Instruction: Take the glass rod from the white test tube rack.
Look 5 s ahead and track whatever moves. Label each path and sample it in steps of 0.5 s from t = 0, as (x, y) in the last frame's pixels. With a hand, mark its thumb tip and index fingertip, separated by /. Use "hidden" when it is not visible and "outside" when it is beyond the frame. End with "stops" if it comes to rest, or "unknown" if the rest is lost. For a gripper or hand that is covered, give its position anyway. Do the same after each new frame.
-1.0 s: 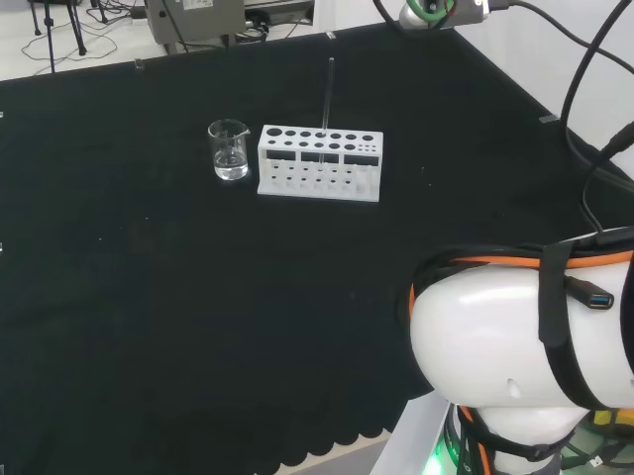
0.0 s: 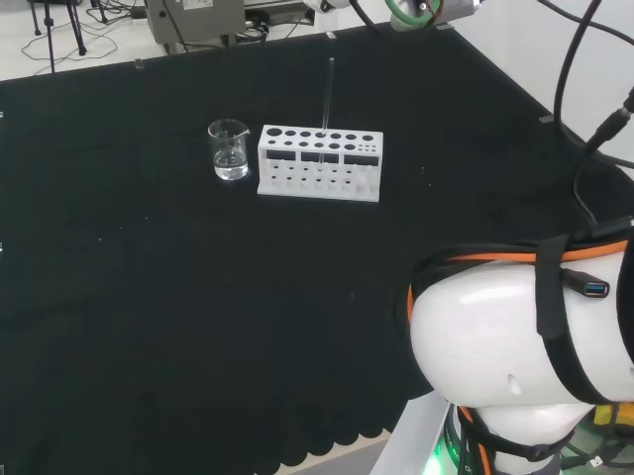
five-fingered robot hand: (395, 23)/(355, 2) outside outside outside outside (369, 16)/(355, 3) (369, 35)/(356, 20) (367, 60)/(356, 46) (366, 75)/(356, 62) (367, 86)/(358, 72) (367, 87)/(359, 74)

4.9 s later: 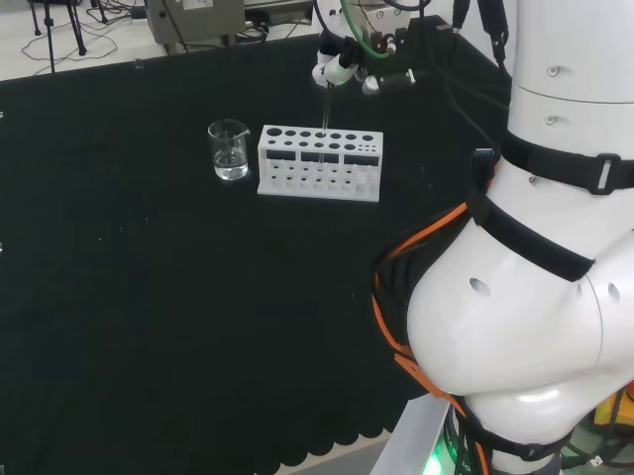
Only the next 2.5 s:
clear glass rod: (326, 121) (326, 121) (320, 119) (319, 108) (322, 84) (330, 76)
five-fingered robot hand: (368, 87)/(360, 74) (363, 88)/(357, 73) (353, 90)/(347, 74) (351, 84)/(348, 65) (352, 58)/(350, 40) (360, 43)/(356, 28)

